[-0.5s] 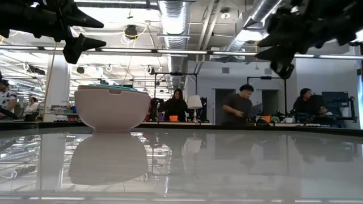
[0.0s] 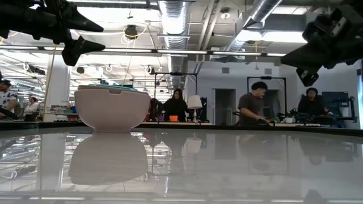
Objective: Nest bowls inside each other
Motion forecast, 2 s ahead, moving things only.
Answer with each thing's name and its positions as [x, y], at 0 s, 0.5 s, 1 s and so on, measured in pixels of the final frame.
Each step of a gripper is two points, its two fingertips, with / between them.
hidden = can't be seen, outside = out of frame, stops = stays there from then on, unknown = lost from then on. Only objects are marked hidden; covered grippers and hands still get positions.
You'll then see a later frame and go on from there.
robot's left gripper: [104, 47]/[104, 31] [103, 37]/[102, 33] [97, 34]/[97, 34] [90, 37]/[90, 37] [90, 33]/[90, 33]
robot's right gripper: [278, 62]/[277, 63] [286, 62]/[286, 63] stops

